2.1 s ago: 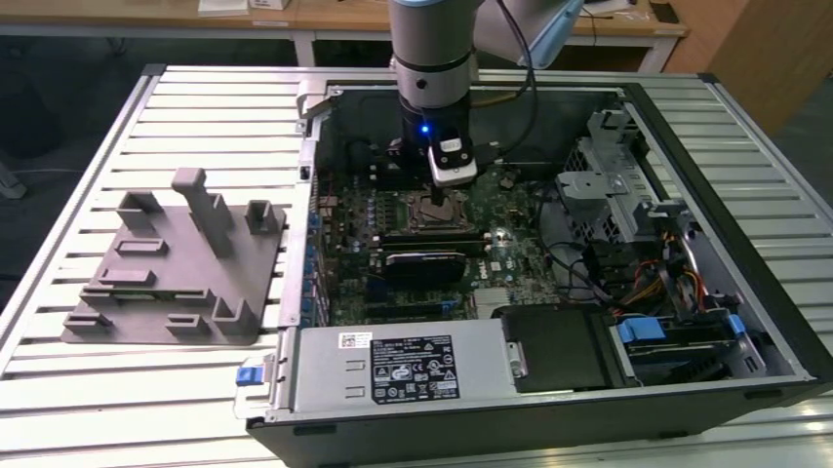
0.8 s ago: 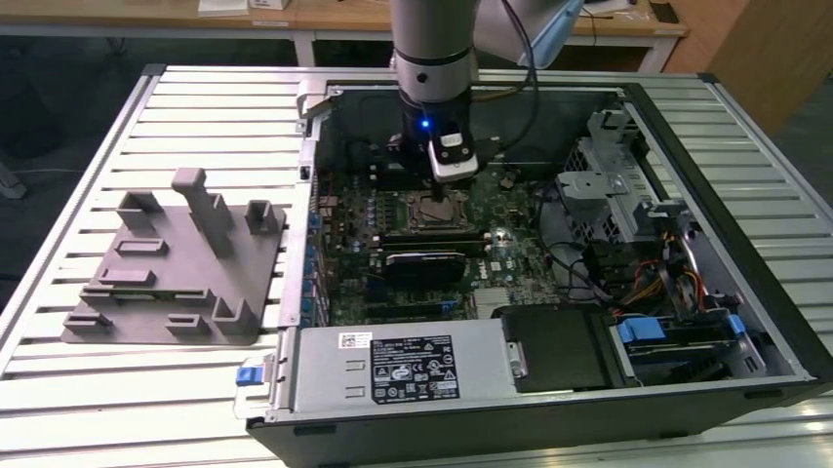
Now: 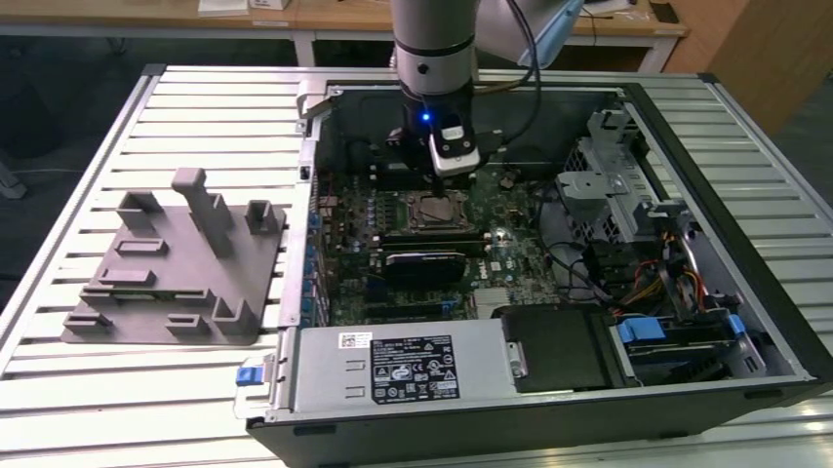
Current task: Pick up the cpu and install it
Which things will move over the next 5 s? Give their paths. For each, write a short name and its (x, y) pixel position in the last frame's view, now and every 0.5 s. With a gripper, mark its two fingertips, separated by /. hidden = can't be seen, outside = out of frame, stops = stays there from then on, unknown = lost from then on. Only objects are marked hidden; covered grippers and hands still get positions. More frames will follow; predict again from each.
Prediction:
gripper: (439, 199)/(438, 199) (439, 204)/(439, 204) (440, 208)/(440, 208) (442, 213)/(441, 213) (443, 217)/(442, 217) (444, 222)/(443, 221) (443, 223)/(443, 223) (441, 224)/(441, 224) (436, 226)/(436, 226) (430, 229)/(430, 229) (426, 231)/(425, 231)

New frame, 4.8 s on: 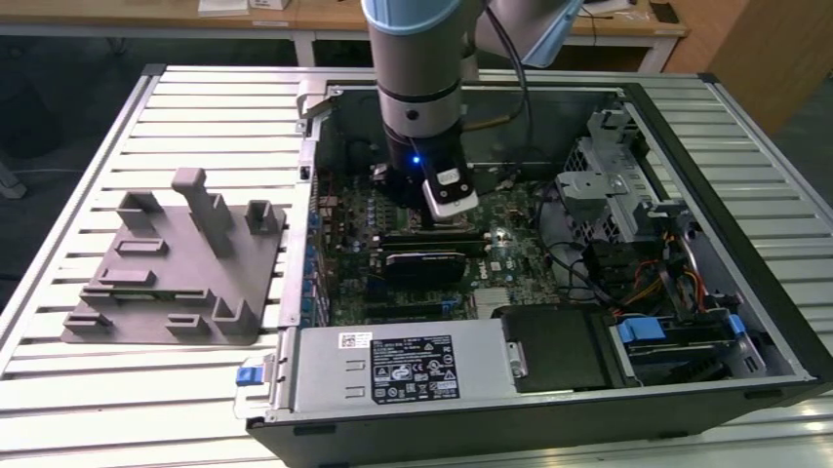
gripper: (427, 231)/(427, 231) (424, 233)/(424, 233) (422, 234)/(422, 234) (419, 236)/(418, 236) (415, 236)/(414, 236) (413, 235)/(413, 235) stops

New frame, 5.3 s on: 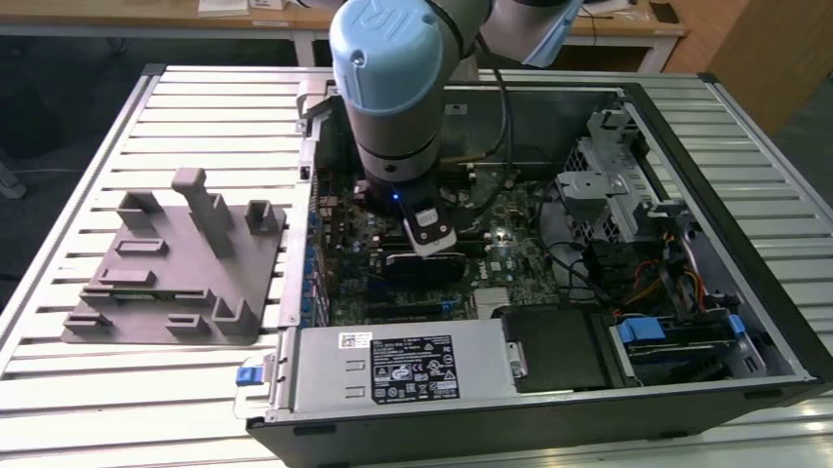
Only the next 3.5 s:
gripper: (409, 231)/(408, 231) (409, 224)/(409, 224) (413, 220)/(413, 220) (422, 223)/(422, 223) (432, 220)/(431, 220) (438, 211)/(437, 211) (440, 205)/(439, 205) (440, 204)/(439, 204)

